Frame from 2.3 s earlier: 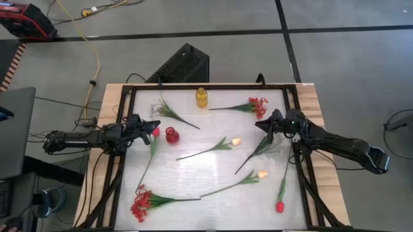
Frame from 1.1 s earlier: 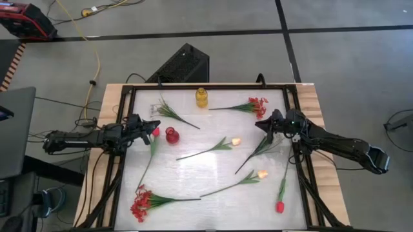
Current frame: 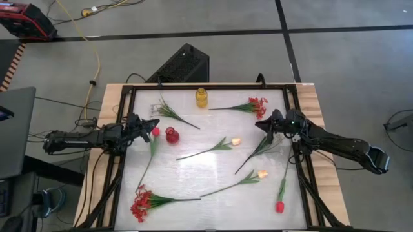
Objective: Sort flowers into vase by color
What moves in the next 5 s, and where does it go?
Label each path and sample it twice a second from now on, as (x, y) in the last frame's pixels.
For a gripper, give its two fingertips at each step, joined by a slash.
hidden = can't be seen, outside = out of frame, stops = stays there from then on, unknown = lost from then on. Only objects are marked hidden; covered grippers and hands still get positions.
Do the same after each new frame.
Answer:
red flower bunch: (248, 107) (248, 107) (248, 107) (248, 107) (248, 107) (248, 107) (248, 107) (251, 109) (257, 115) stops
robot's left gripper: (160, 120)/(160, 120) (162, 124)/(162, 124) (172, 124)/(172, 124) (204, 116)/(205, 119) (233, 103)/(233, 109) (235, 104)/(236, 110) (232, 105)/(235, 110) (234, 107)/(234, 107) (245, 108)/(245, 108) (239, 116)/(240, 119) (233, 120)/(235, 125)
robot's right gripper: (255, 125)/(256, 123) (257, 120)/(258, 118) (254, 116)/(254, 115) (254, 120)/(254, 119) (253, 127)/(253, 126) (254, 128)/(253, 127) (254, 128)/(253, 127) (256, 126)/(255, 125) (262, 123)/(260, 122) stops

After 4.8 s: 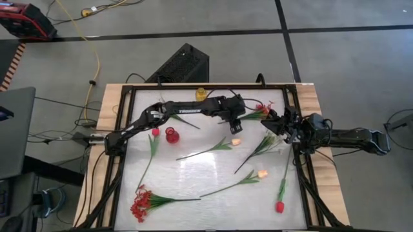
red flower bunch: (257, 115) (257, 114) (261, 97) (240, 58) (204, 50) (207, 52) (198, 54) (177, 81) (170, 94) (177, 100) (180, 102)
robot's left gripper: (237, 116)/(239, 122) (233, 123)/(233, 124) (240, 108)/(240, 108) (223, 83)/(223, 83) (204, 75)/(204, 75) (204, 75)/(204, 75) (201, 78)/(201, 78) (173, 113)/(173, 113) (171, 113)/(171, 113) (174, 119)/(174, 119) (176, 121)/(176, 121)
robot's right gripper: (261, 122)/(260, 121) (261, 122)/(260, 121) (264, 120)/(262, 119) (264, 121)/(263, 119) (257, 118)/(256, 117) (256, 118)/(255, 116) (253, 118)/(253, 116) (234, 128)/(233, 126) (217, 129)/(216, 128) (213, 128)/(212, 126) (213, 128)/(212, 126)

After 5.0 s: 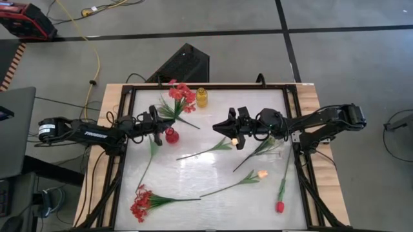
red flower bunch: (181, 102) (181, 102) (184, 109) (183, 112) (182, 114) stops
red flower bunch: (154, 203) (154, 203) (154, 203) (154, 203) (154, 203) (154, 203) (154, 203) (154, 203) (154, 203) (152, 200) (160, 191)
robot's left gripper: (176, 121)/(176, 121) (176, 121)/(176, 121) (176, 122)/(176, 124) (175, 120)/(176, 124) (172, 126)/(173, 131) (155, 125)/(155, 129) (154, 153)/(152, 157) (162, 200)/(161, 205) (171, 195)/(170, 203) (168, 196)/(168, 201) (174, 176)/(174, 176)
robot's right gripper: (213, 128)/(212, 126) (213, 128)/(212, 126) (213, 128)/(212, 126) (213, 130)/(212, 128) (213, 130)/(212, 128) (213, 127)/(212, 125) (213, 134)/(213, 132) (221, 165)/(219, 163) (226, 179)/(225, 176) (225, 177)/(224, 175) (230, 173)/(227, 170)

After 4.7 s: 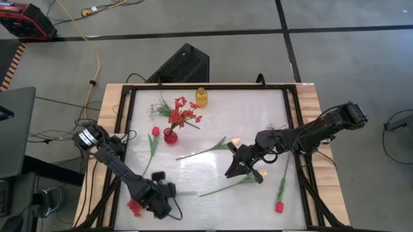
red flower bunch: (151, 199) (165, 187) (175, 180) (177, 181) (176, 181) (174, 179) (179, 171) (172, 135) (164, 110) (153, 103) (142, 98)
robot's left gripper: (167, 193)/(167, 193) (179, 171)/(179, 171) (190, 163)/(190, 163) (192, 167)/(192, 167) (192, 167)/(192, 168) (194, 157)/(196, 161) (182, 122)/(183, 132) (194, 122)/(195, 134) (195, 120)/(196, 131) (192, 121)/(193, 121) (155, 108)/(155, 108)
robot's right gripper: (227, 177)/(225, 175) (223, 170)/(222, 167) (212, 161)/(210, 154) (207, 155)/(205, 146) (207, 153)/(206, 148) (211, 159)/(211, 159) (221, 157)/(221, 156) (210, 135)/(210, 134) (199, 140)/(199, 139) (201, 143)/(200, 134) (220, 151)/(218, 136)

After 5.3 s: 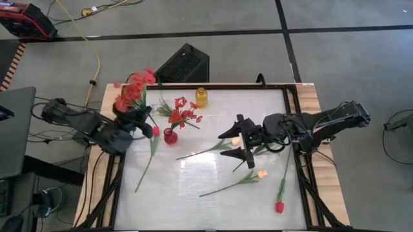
red flower bunch: (137, 96) (149, 104) (159, 104) (162, 107) (165, 109) (168, 111) stops
red tulip: (150, 153) (150, 153) (150, 153) (150, 153) (150, 153) (150, 153) (150, 153) (150, 153) (147, 139) (142, 115) (138, 97)
robot's left gripper: (152, 108)/(152, 108) (161, 113)/(162, 113) (166, 114)/(166, 114) (166, 118)/(167, 118) (163, 123)/(168, 128) (154, 146)/(159, 151) (149, 153)/(155, 157) (150, 156)/(155, 159) (153, 152)/(153, 152) (150, 124)/(150, 124) (146, 107)/(146, 107)
robot's right gripper: (220, 153)/(218, 138) (219, 149)/(218, 134) (221, 152)/(219, 137) (221, 154)/(220, 139) (222, 155)/(220, 140) (222, 155)/(220, 140) (222, 155)/(221, 140) (222, 155)/(221, 140) (223, 156)/(221, 141) (223, 157)/(222, 142) (225, 161)/(223, 146)

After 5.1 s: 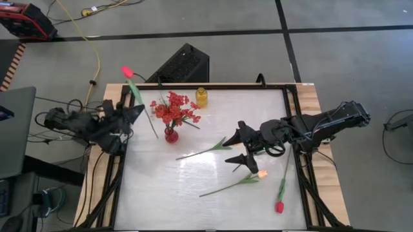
red tulip: (137, 94) (145, 110) (156, 124) (159, 123) (161, 119) (166, 119) (177, 134) (176, 138) stops
robot's left gripper: (145, 106)/(145, 106) (155, 130)/(155, 130) (162, 133)/(162, 133) (164, 128)/(164, 128) (166, 129)/(166, 129) (166, 125)/(167, 127) (167, 127)/(168, 130) (166, 128)/(167, 131) (163, 153)/(162, 156) (170, 166)/(170, 169) (171, 168)/(171, 170)
robot's right gripper: (225, 161)/(223, 146) (224, 159)/(222, 144) (224, 158)/(222, 143) (223, 156)/(221, 141) (222, 153)/(221, 139) (226, 158)/(225, 144) (230, 164)/(228, 150) (267, 178)/(259, 165) (287, 186)/(276, 176) (287, 187)/(277, 178) (287, 187)/(279, 180)

